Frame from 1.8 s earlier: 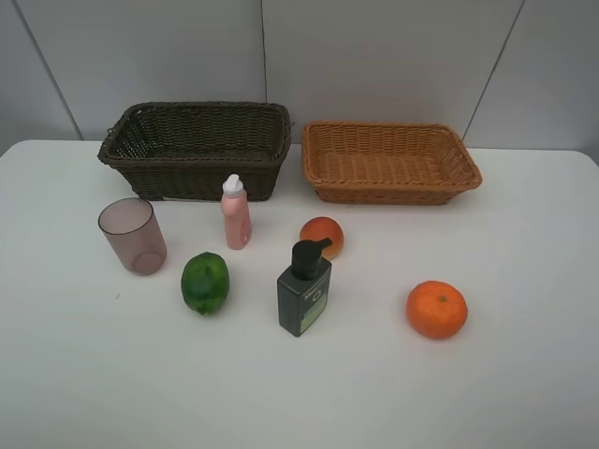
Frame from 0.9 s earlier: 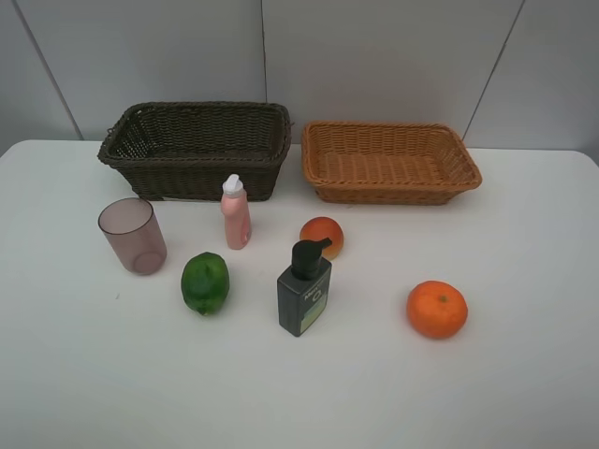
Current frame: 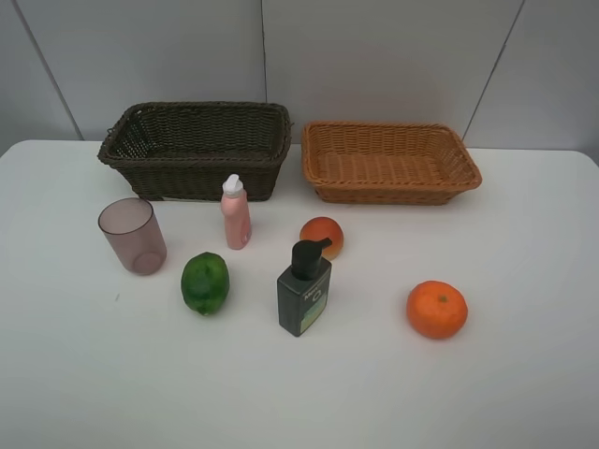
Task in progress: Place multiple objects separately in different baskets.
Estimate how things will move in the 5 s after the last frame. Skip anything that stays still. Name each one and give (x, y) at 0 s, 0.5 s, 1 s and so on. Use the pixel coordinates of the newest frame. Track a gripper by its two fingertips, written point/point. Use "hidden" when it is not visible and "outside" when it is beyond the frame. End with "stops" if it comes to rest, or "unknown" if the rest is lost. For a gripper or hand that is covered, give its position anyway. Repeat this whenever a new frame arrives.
orange tangerine: (437, 310) (437, 310) (437, 310) (437, 310) (437, 310) (437, 310) (437, 310) (438, 310) (439, 310) (440, 310) (443, 254)
black robot gripper: outside outside (488, 249)/(560, 235) (438, 275)/(511, 264) (416, 292)/(489, 290) (407, 303)/(480, 306) (402, 313)/(474, 316) (399, 319)/(469, 322) (403, 318)/(466, 320) (404, 318)/(465, 319) (405, 268)/(469, 259)

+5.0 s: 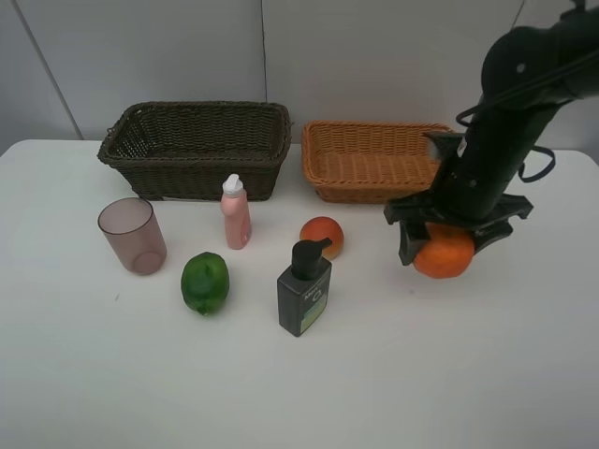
orange tangerine: (443, 249) (416, 147) (397, 131) (390, 152) (377, 156) stops
black robot gripper: (405, 264)/(470, 254) (382, 162)/(440, 151) (369, 140)/(419, 132) (365, 161)/(412, 153) (361, 165)/(411, 158) (340, 142)/(398, 139) (306, 158)/(371, 155) (272, 191)/(344, 187) (283, 224)/(351, 222) (282, 222)/(347, 224) (287, 224)/(350, 226)

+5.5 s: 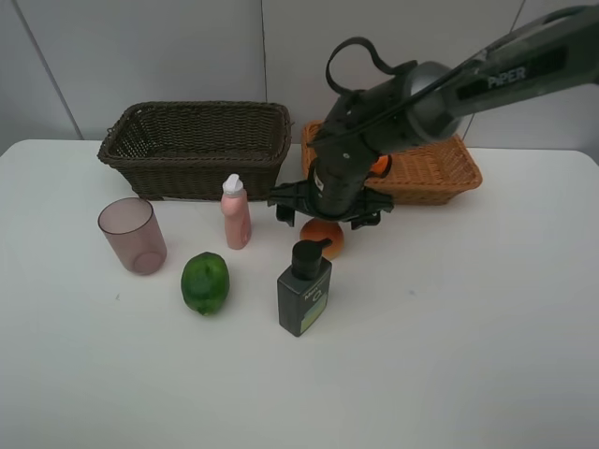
red-yellow peach: (322, 238) (322, 238) (323, 238) (327, 239) (328, 239) (335, 227) (348, 205) (386, 153) (417, 130) (418, 147) (419, 165)
black robot gripper: (291, 226)/(353, 229) (292, 235)/(352, 238) (292, 239)/(350, 242) (299, 240)/(349, 242) (301, 240)/(348, 241) (308, 234)/(355, 225) (322, 218)/(369, 198) (359, 165)/(409, 149) (392, 140)/(439, 129) (394, 152)/(437, 146) (389, 156)/(439, 151)

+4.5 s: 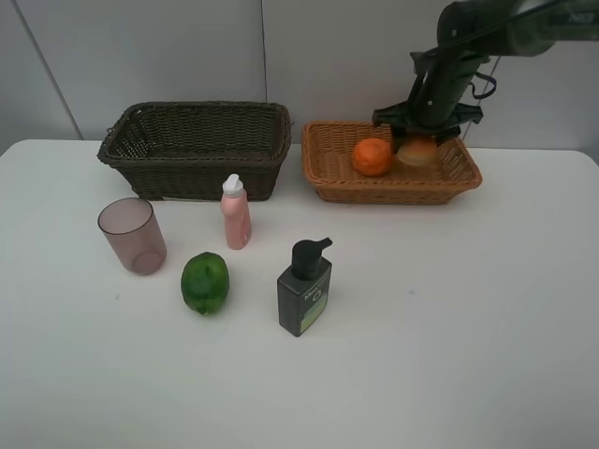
red-yellow peach: (417, 149) (419, 166) (411, 172) stops
black robot gripper: (394, 153)/(437, 147) (389, 156)/(439, 151) (389, 135)/(446, 138) (352, 149)/(419, 159) (300, 163)/(377, 176) (288, 209)/(365, 224) (277, 236)/(357, 254) (271, 252)/(349, 273) (267, 263)/(343, 287) (270, 271)/(338, 291) (284, 280)/(322, 290)

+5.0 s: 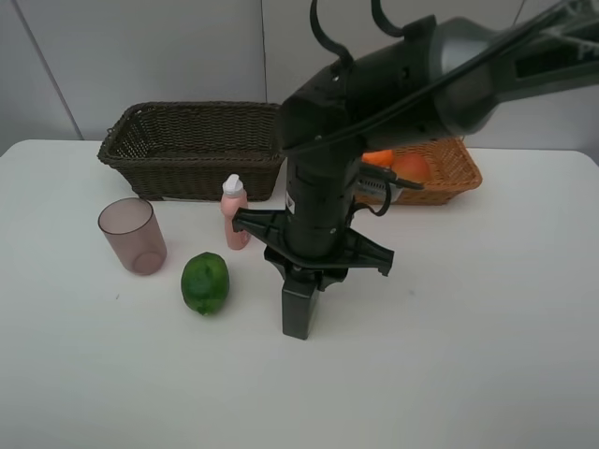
black pump bottle: (302, 290) (302, 290) (300, 279) (284, 214) (269, 139) (256, 89) (251, 107) (251, 126) (250, 145) stops
black robot gripper: (285, 281)/(320, 290) (285, 281)/(320, 290) (283, 271)/(318, 278) (264, 208)/(302, 201) (249, 136)/(285, 126) (239, 88)/(271, 88) (235, 104)/(267, 107) (233, 113)/(272, 118) (232, 123)/(278, 130) (254, 116)/(308, 115) (351, 155)/(412, 151)

